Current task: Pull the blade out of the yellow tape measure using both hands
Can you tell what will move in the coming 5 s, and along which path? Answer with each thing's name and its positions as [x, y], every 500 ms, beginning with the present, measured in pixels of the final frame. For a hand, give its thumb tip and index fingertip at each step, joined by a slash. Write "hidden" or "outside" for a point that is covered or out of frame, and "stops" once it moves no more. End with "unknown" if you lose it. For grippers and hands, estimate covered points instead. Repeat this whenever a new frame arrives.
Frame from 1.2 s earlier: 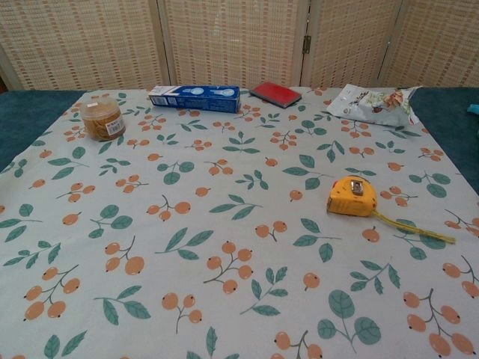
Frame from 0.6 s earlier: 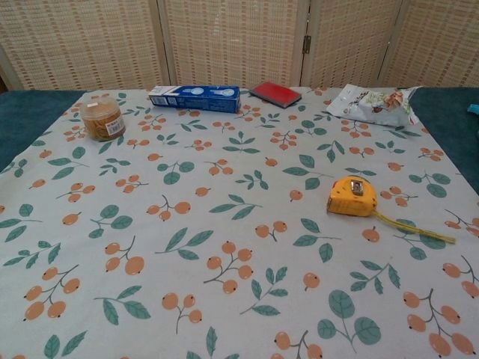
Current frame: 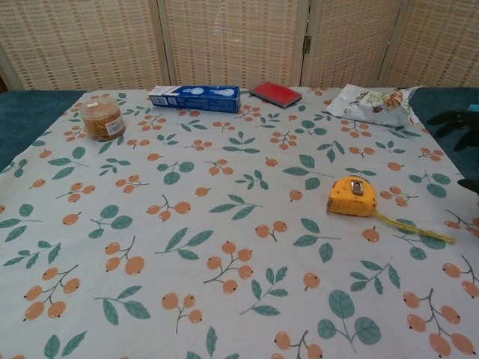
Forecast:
yellow tape measure: [352, 197] [352, 197] [351, 196] [331, 168] [287, 133] [241, 112] [220, 115] [215, 115] [218, 116] [220, 117] [217, 121]
left robot hand: outside outside outside [0, 99]/[27, 58] [73, 96]/[95, 39] [171, 95]/[187, 19] [202, 105]/[220, 29] [212, 109]/[230, 33] [204, 108]/[219, 35] [202, 106]/[213, 38] [201, 96]/[207, 55]
right robot hand: [458, 182]/[427, 123] [363, 214]/[338, 153] [353, 214]/[334, 170] [331, 185]/[320, 151] [284, 148]/[280, 114] [237, 127]/[237, 91] [215, 130]/[214, 93] [209, 131]/[209, 94] [213, 132]/[212, 94] [215, 133]/[213, 95] [214, 138]/[213, 99]

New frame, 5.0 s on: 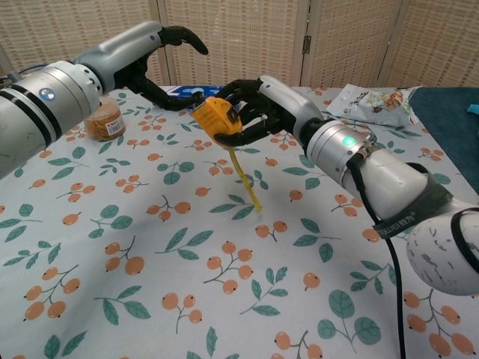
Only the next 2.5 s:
yellow tape measure: [217, 121] [221, 124] [229, 123] [249, 125] [325, 144] [397, 156]
left robot hand: [201, 96]/[207, 53] [194, 96]/[198, 80] [174, 93]/[175, 86] [144, 87]/[144, 82] [99, 65]/[98, 62] [67, 57]/[67, 54]
right robot hand: [214, 138]/[213, 99] [218, 140]/[217, 103] [228, 140]/[225, 104] [250, 142]/[244, 107] [328, 161]/[311, 126] [402, 174]/[378, 136]

